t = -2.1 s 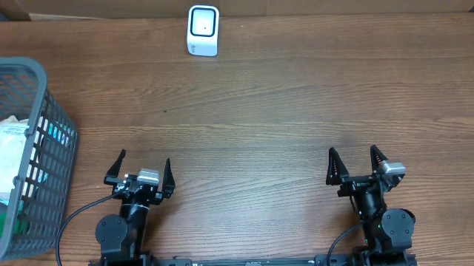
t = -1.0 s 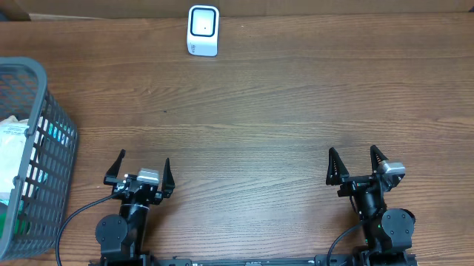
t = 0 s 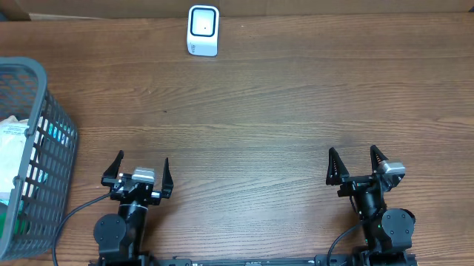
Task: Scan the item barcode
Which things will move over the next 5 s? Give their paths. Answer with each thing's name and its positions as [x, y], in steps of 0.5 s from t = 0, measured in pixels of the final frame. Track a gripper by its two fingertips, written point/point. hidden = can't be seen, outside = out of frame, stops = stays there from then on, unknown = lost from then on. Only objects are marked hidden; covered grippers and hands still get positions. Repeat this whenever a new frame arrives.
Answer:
robot's left gripper: [123, 152]/[165, 159] [121, 114]/[165, 126] [128, 77]/[169, 86] [116, 74]/[157, 72] outside outside outside/[31, 141] [17, 155]/[56, 143] [8, 156]/[49, 146] [13, 157]/[28, 154] [16, 154]/[16, 154]

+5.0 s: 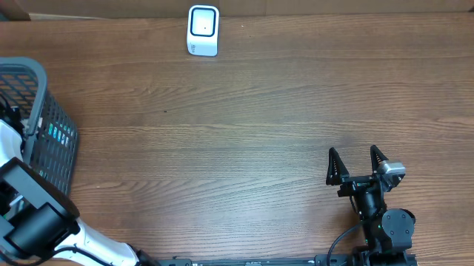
cream and brown snack pouch: [9, 152] [1, 140] [7, 115] [96, 87] [191, 100] [264, 90] [265, 114] [239, 130] [213, 146] [190, 157] [190, 157]
robot's left gripper: [16, 154]/[16, 154] outside outside [100, 96]/[100, 96] [202, 97]/[202, 97] [261, 90]/[261, 90] [257, 116]/[257, 116] [229, 133]/[238, 120] [205, 154]/[223, 135] [164, 165]/[195, 152] [149, 147]/[184, 138]

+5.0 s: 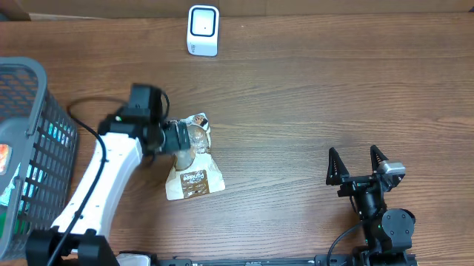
jar with green lid: [9, 223] hidden hidden hidden hidden hidden hidden hidden hidden [3, 202] hidden
robot's left gripper: [149, 147]/[184, 138] [89, 75]/[135, 62] outside/[7, 99] outside outside/[8, 192] [9, 239]/[23, 198] [12, 249]/[25, 209] [16, 240]/[25, 217] [18, 230]/[26, 206] outside/[10, 162] outside/[8, 69]

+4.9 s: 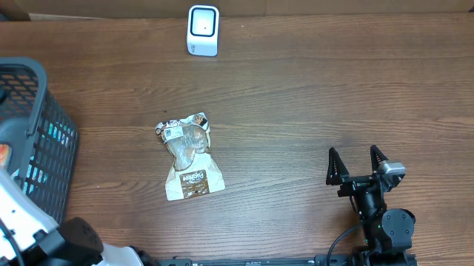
jar with green lid: hidden hidden hidden [246, 113] [258, 124] stops
robot's left gripper: outside [82, 46]/[111, 36] [192, 79]/[217, 81] [238, 116]/[258, 121] [247, 122]/[272, 126] [245, 115]/[274, 120] [164, 47]/[200, 38] outside/[5, 60] [14, 141]/[28, 114] [43, 152]/[54, 130] [55, 157]/[64, 139]

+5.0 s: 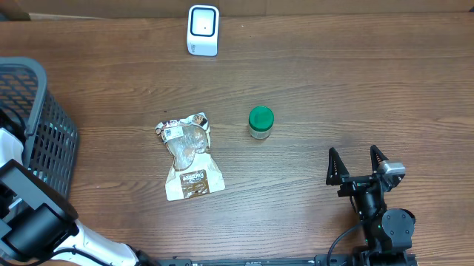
small teal tissue pack: [56, 134] [53, 132] [52, 130] [31, 96] [107, 80] [224, 116] [236, 130] stops
robot's left gripper: [55, 157]/[64, 139] [59, 144]/[59, 144] [49, 136]/[49, 136] outside [112, 91]/[112, 91] [216, 118]/[216, 118] [227, 131]/[232, 130] [218, 130]/[236, 125] [123, 66]/[144, 55] outside [1, 167]/[13, 141]

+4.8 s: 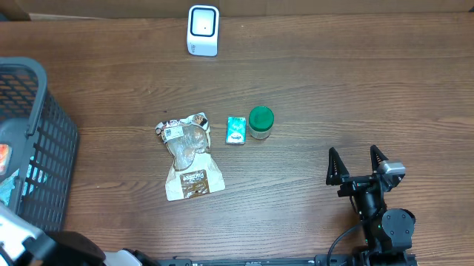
flat light teal packet: [18, 185] [18, 185] [18, 185] [13, 188] [20, 168] [23, 160] [23, 160] [23, 160] [23, 160] [23, 165] [25, 170]
robot's left gripper: outside [18, 178]/[30, 156] [26, 190]/[40, 171] [34, 181]/[34, 181] [22, 166]/[22, 165] outside [5, 159]/[19, 142] [3, 166]/[37, 149] [2, 158]/[35, 151] [13, 164]/[46, 158] [28, 170]/[41, 164]

